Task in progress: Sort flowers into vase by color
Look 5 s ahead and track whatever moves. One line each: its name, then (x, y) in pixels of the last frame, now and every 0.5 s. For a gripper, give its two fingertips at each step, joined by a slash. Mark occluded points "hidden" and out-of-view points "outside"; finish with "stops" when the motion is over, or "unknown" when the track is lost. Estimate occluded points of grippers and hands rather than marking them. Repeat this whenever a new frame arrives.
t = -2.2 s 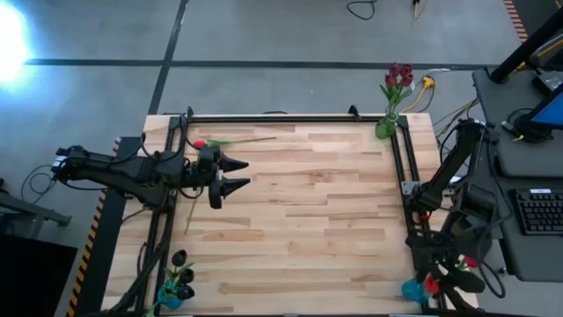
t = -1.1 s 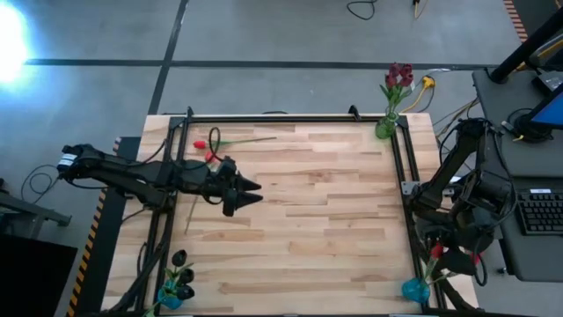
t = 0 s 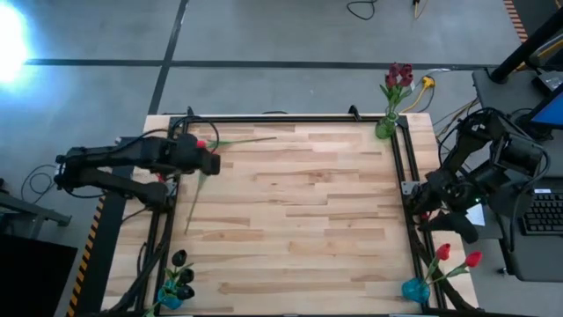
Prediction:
red tulip: (199, 188) (199, 188) (199, 188) (215, 184) (249, 176) (272, 172) (283, 174) (294, 176) (297, 179) (296, 182) (312, 183)
robot's left gripper: (197, 161)/(211, 162) (195, 179)/(204, 179) (188, 181)/(200, 183) (196, 181)/(205, 183) (233, 167)/(234, 167) (286, 173)/(286, 173) (299, 183)/(299, 183) (297, 178)/(297, 178) (296, 185)/(296, 185) (296, 186)/(296, 187) (280, 182)/(280, 191)
robot's right gripper: (422, 222)/(415, 210) (417, 228)/(410, 215) (404, 222)/(399, 209) (396, 236)/(392, 222) (389, 226)/(387, 213) (355, 220)/(356, 207) (328, 213)/(329, 196) (312, 183)/(318, 166) (296, 172)/(303, 161) (296, 168)/(298, 166) (311, 169)/(311, 169)

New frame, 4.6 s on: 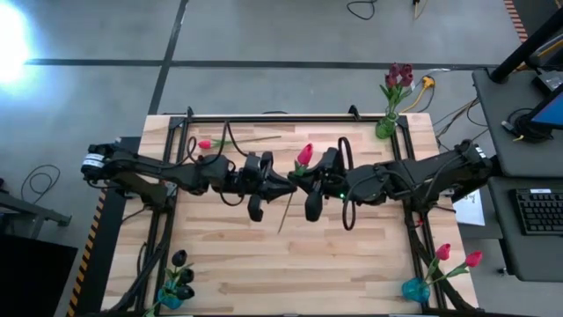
red tulip: (296, 182) (315, 183) (349, 201) (358, 191) (387, 211) (415, 231) (437, 251) (432, 269) (430, 278) (428, 279) (438, 262)
robot's left gripper: (296, 186)/(296, 188) (275, 181)/(275, 191) (258, 172)/(258, 181) (262, 169)/(262, 177) (258, 199)/(251, 212) (268, 230)/(259, 244) (273, 235)/(263, 249) (267, 236)/(257, 249) (263, 229)/(253, 242) (266, 224)/(256, 237) (266, 221)/(257, 234)
robot's right gripper: (297, 168)/(297, 167) (315, 171)/(316, 171) (348, 193)/(348, 193) (355, 185)/(355, 185) (379, 194)/(379, 194) (418, 230)/(418, 230) (440, 255)/(440, 255) (438, 271)/(438, 271) (438, 278)/(438, 278) (436, 279)/(436, 279) (447, 269)/(447, 269)

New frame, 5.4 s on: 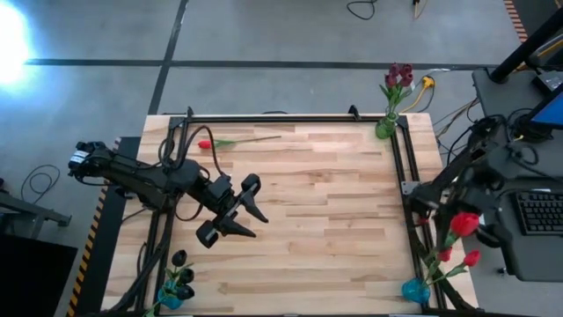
red tulip: (449, 244) (442, 231) (436, 219) (427, 217) (417, 232) (414, 245) (420, 256) (429, 268) (438, 279) stops
robot's left gripper: (266, 222)/(256, 235) (267, 220)/(257, 232) (269, 212)/(259, 224) (271, 206)/(262, 217) (270, 207)/(261, 219) (270, 207)/(261, 219) (270, 207)/(261, 219) (270, 207)/(261, 219) (271, 206)/(261, 217) (270, 207)/(261, 218) (274, 208)/(265, 219)
robot's right gripper: (448, 240)/(448, 240) (433, 186)/(433, 186) (432, 190)/(432, 190) (414, 227)/(414, 227) (407, 240)/(407, 240) (407, 256)/(407, 256) (412, 264)/(412, 264) (426, 276)/(425, 276) (430, 278)/(421, 273) (431, 277)/(420, 270) (432, 269)/(420, 259)

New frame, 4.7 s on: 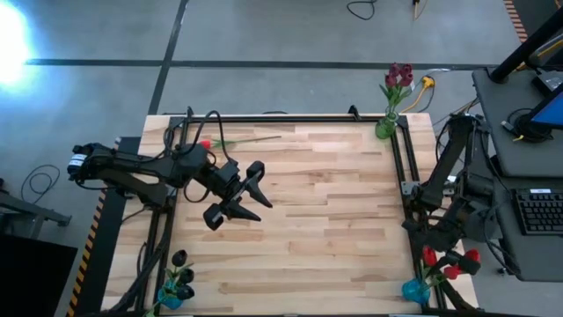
robot's left gripper: (270, 207)/(261, 218) (276, 208)/(268, 219) (273, 198)/(264, 208) (274, 176)/(267, 187) (283, 164)/(277, 172) (273, 154)/(273, 163) (262, 157)/(265, 164) (248, 149)/(255, 152) (229, 150)/(241, 145) (217, 158)/(222, 146) (222, 155)/(225, 143)
robot's right gripper: (431, 274)/(419, 266) (435, 266)/(423, 256) (438, 262)/(429, 252) (440, 263)/(433, 253) (449, 261)/(439, 246) (454, 255)/(446, 238) (463, 248)/(455, 231) (436, 218)/(435, 208) (406, 158)/(403, 156) (402, 167)/(400, 162) (393, 160)/(395, 155)

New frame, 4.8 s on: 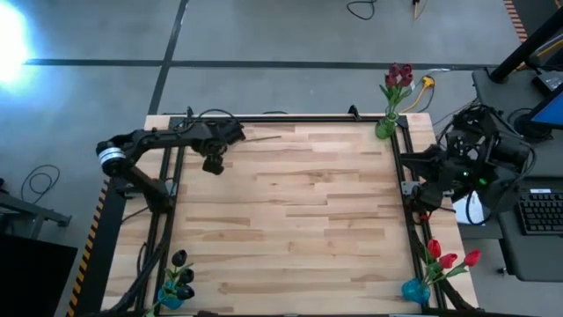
red tulip: (234, 142) (234, 142) (234, 142) (237, 144) (252, 150) (277, 175) (286, 193) (286, 192) (291, 192) (323, 213) (373, 259)
robot's left gripper: (219, 155)/(222, 142) (223, 151)/(226, 139) (222, 151)/(224, 139) (222, 148)/(222, 147) (242, 134)/(242, 134) (279, 166)/(279, 166) (287, 195)/(287, 195) (288, 190)/(288, 190) (288, 190)/(288, 190) (255, 187)/(256, 198) (266, 196)/(265, 205)
robot's right gripper: (398, 169)/(397, 162) (385, 152)/(389, 147) (373, 150)/(380, 145) (362, 159)/(370, 152) (354, 171)/(360, 162) (324, 200)/(328, 184) (297, 199)/(301, 184) (289, 195)/(291, 187) (288, 189)/(288, 189) (326, 205)/(326, 205) (376, 260)/(375, 259)

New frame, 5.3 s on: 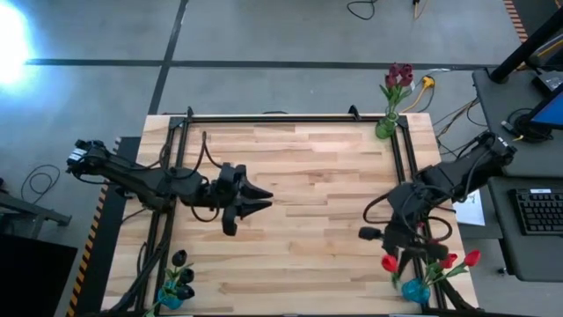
red tulip: (394, 279) (403, 283) (412, 287) (412, 286) (412, 283) (406, 279) (406, 278) (406, 276) (406, 272) stops
red tulip: (428, 266) (431, 266) (435, 267) (440, 268) (442, 265) (441, 262) stops
blue glass vase: (415, 290) (415, 290) (415, 290) (412, 288) (408, 284) (406, 277) stops
robot's left gripper: (272, 196)/(271, 202) (271, 185)/(271, 191) (267, 180)/(267, 186) (258, 171)/(259, 176) (256, 170)/(257, 176) (256, 172)/(257, 177) (256, 173)/(257, 178) (255, 172)/(255, 177) (248, 167)/(248, 172) (243, 163)/(243, 168) (256, 159)/(257, 164)
robot's right gripper: (403, 275)/(403, 275) (412, 279)/(412, 279) (418, 283)/(417, 283) (413, 280)/(413, 280) (412, 275)/(412, 275) (409, 274)/(408, 274) (410, 274)/(409, 273) (410, 270)/(409, 270) (418, 271)/(409, 267) (419, 268)/(409, 263) (430, 261)/(415, 253)

